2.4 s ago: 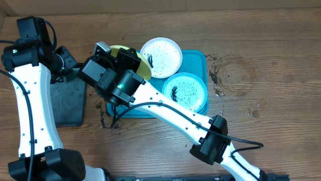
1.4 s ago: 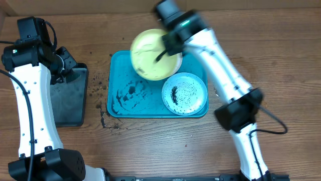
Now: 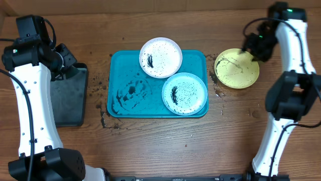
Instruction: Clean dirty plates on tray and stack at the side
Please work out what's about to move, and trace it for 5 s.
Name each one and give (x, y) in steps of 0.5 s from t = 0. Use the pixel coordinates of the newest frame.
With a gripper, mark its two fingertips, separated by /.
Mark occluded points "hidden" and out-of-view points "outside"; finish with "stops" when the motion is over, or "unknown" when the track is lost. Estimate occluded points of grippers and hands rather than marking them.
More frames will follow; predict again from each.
white plate: (161, 57) (161, 57) (160, 58) (158, 59) (148, 65) (137, 71) (138, 72) (138, 73) stops
dark green sponge: (70, 72) (71, 73) (72, 73) (73, 73) (87, 74) (102, 75) (115, 75) (128, 76) (140, 76) (135, 75) (135, 77)
robot's left gripper: (67, 66)/(67, 66) (68, 68)/(68, 68) (68, 68)/(68, 68) (70, 67)/(70, 67) (91, 66)/(91, 66) (101, 69)/(101, 69) (110, 67)/(110, 67) (127, 69)/(128, 69) (138, 73)/(138, 73) (120, 77)/(120, 77) (144, 69)/(144, 69)
robot's right gripper: (235, 52)/(248, 59) (179, 46)/(195, 45) (175, 54)/(186, 53) (176, 58)/(178, 58) (155, 72)/(161, 72) (158, 65)/(160, 65) (157, 69)/(158, 69) (158, 72)/(159, 72) stops

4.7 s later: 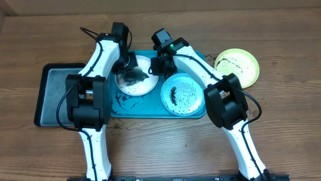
white plate: (137, 75) (137, 76) (137, 76) (137, 76) (137, 77) (138, 77) (146, 72) (144, 70) (142, 69) (163, 59) (208, 49)
dark green sponge: (133, 75) (135, 78) (123, 78) (131, 75) (139, 79) (121, 75) (100, 53) (85, 59) (71, 65) (62, 69) (62, 69)
robot's left gripper: (132, 70)/(132, 70) (140, 77)/(140, 77) (119, 77)/(119, 77) (137, 69)/(137, 69) (137, 77)/(137, 77) (115, 75)/(115, 75) (83, 47)/(84, 47) (57, 65)/(57, 64) stops
robot's right gripper: (158, 73)/(158, 73) (159, 75)/(159, 75) (159, 75)/(159, 75) (159, 75)/(159, 75) (158, 75)/(158, 75) (158, 76)/(158, 76) (166, 53)/(167, 53) (141, 42)/(141, 42) (136, 39)/(136, 39) (169, 39)/(169, 39) (258, 56)/(258, 56)

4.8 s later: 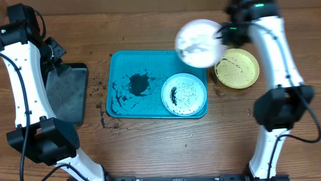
white plate: (200, 43) (225, 60) (237, 68) stops
light blue plate: (184, 95) (184, 95) (184, 95) (184, 95) (183, 95) (182, 95) (179, 95) (170, 87) (163, 81) stops
dark green sponge: (62, 69) (62, 69) (63, 68) (64, 67) (64, 67) (68, 66) (74, 65) (104, 64) (145, 70) (159, 77) (161, 81)
robot's left gripper: (58, 65)/(58, 65) (57, 64)/(57, 64) (58, 64)/(58, 63) (59, 63)/(59, 63) (59, 63)/(59, 63) (61, 62)/(61, 62) (71, 59)/(71, 59) (101, 56)/(101, 56) (152, 64)/(152, 64) (158, 68)/(159, 68) (160, 72)/(161, 72)
robot's right gripper: (229, 44)/(229, 44) (267, 70)/(267, 70) (246, 71)/(256, 77) (202, 76)/(211, 77) (192, 79)/(201, 77) (197, 91)/(203, 89) (196, 96)/(202, 96) (189, 85)/(189, 85) (183, 79)/(183, 79) (179, 82)/(186, 83) (184, 82)/(184, 82)

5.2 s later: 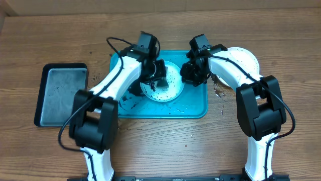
light blue plate: (162, 81) (163, 82) (164, 83) (165, 84) (165, 84) (171, 68) (176, 51) (170, 52) (163, 53) (167, 55) (208, 61)
dark green sponge: (161, 82) (163, 82) (165, 82) (167, 82) (153, 76) (118, 67) (83, 61) (73, 66) (63, 71) (55, 75) (55, 75)
robot's left gripper: (161, 77)/(161, 77) (144, 82)/(144, 82) (163, 70)/(163, 70) (162, 79)/(162, 79) (144, 70)/(145, 70) (149, 58)/(149, 58) (72, 59)/(72, 59) (51, 71)/(51, 71) stops
robot's right gripper: (184, 82)/(184, 82) (185, 85)/(185, 85) (187, 86)/(187, 86) (188, 86)/(188, 86) (187, 87)/(187, 87) (193, 71)/(193, 71) (190, 43)/(190, 43) (143, 44)/(143, 44) (148, 47)/(148, 47) (184, 38)/(184, 38) (259, 51)/(260, 51)

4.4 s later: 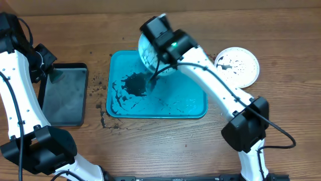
light blue plate: (159, 53) (200, 60) (241, 67) (237, 67) stops
dark green sponge: (55, 75) (55, 75) (55, 74) (57, 76) (64, 90) (60, 93) (58, 95) hidden hidden hidden hidden
robot's left gripper: (51, 71)/(51, 71) (50, 70)/(51, 70) (50, 70)/(50, 69) (53, 72)/(53, 72) (60, 89)/(63, 86) (50, 88)/(69, 72) (40, 70)/(64, 52) (59, 105)/(85, 89) (60, 110)/(85, 94) (65, 109)/(89, 94) (71, 112)/(94, 98)
robot's right gripper: (178, 42)/(178, 42) (249, 45)/(249, 45) (256, 65)/(269, 72) (218, 61)/(236, 69) (200, 64)/(220, 71) (202, 60)/(222, 66) (211, 61)/(234, 64) (214, 56)/(239, 55) (213, 54)/(237, 52) (208, 68)/(230, 68) (209, 59)/(231, 55)

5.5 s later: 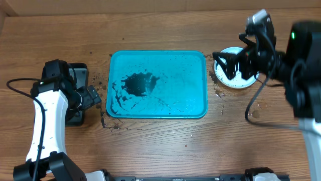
robot's left gripper: (74, 115)/(96, 101) (75, 115)/(97, 102) (75, 115)/(97, 102) (75, 115)/(97, 102) (75, 115)/(97, 102) (75, 115)/(97, 102) (75, 115)/(97, 102) (75, 115)/(97, 102) (78, 108)/(100, 94) (89, 109)/(115, 105) (92, 104)/(118, 104)
robot's right gripper: (214, 55)/(239, 37) (210, 96)/(233, 76) (211, 112)/(235, 94) (218, 110)/(245, 95) (224, 107)/(251, 98) (226, 106)/(254, 98) stops

